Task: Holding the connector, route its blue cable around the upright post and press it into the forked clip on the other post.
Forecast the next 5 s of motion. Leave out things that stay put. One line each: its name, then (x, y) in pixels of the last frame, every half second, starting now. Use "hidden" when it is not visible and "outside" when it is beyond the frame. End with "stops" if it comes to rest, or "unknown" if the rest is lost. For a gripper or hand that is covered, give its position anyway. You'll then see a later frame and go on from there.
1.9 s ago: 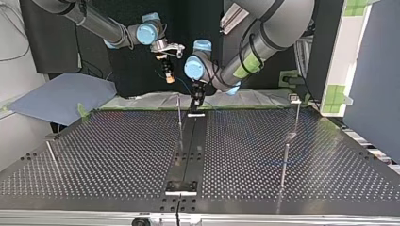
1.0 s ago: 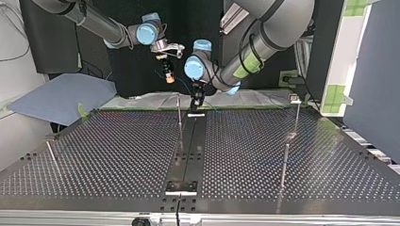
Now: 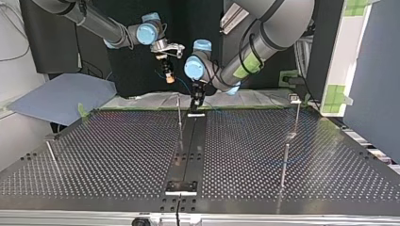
robot's left gripper: (197, 104) (197, 104) (197, 104) (197, 104) (197, 104) (197, 104) (199, 95) (199, 95) (199, 95) (206, 100) (212, 107)
robot's right gripper: (171, 78) (171, 78) (171, 78) (171, 78) (171, 78) (171, 78) (171, 78) (170, 78) (168, 66) (167, 74) (164, 83)

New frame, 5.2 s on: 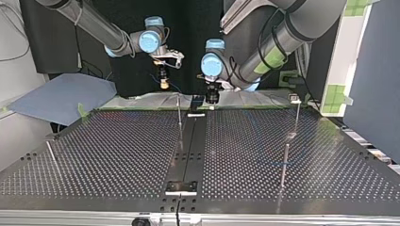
blue cable with connector: (246, 122) (244, 121) (241, 120) (238, 122) (236, 121) (235, 122) (233, 124) (236, 123) stops
robot's left gripper: (212, 108) (208, 106) (208, 102) (205, 102) (202, 101) (200, 101) (199, 106) (197, 102) (196, 101) (199, 96) (200, 98)
robot's right gripper: (165, 83) (160, 77) (155, 77) (152, 81) (149, 81) (148, 82) (147, 82) (153, 80) (153, 81) (153, 79) (151, 81)

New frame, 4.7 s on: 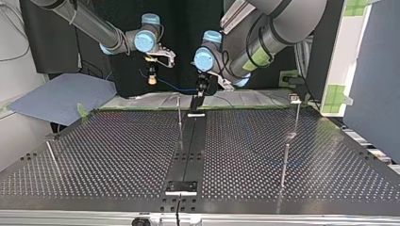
blue cable with connector: (239, 120) (236, 121) (232, 123) (230, 126) (228, 129) (226, 132) (226, 131) (227, 130) (227, 128) (227, 126) (227, 124)
robot's left gripper: (200, 95) (200, 98) (199, 104) (197, 109) (195, 120) (195, 124) (195, 122) (198, 120) (199, 116) (199, 106) (193, 101)
robot's right gripper: (152, 79) (150, 82) (147, 85) (147, 89) (143, 100) (137, 102) (136, 102) (136, 101) stops

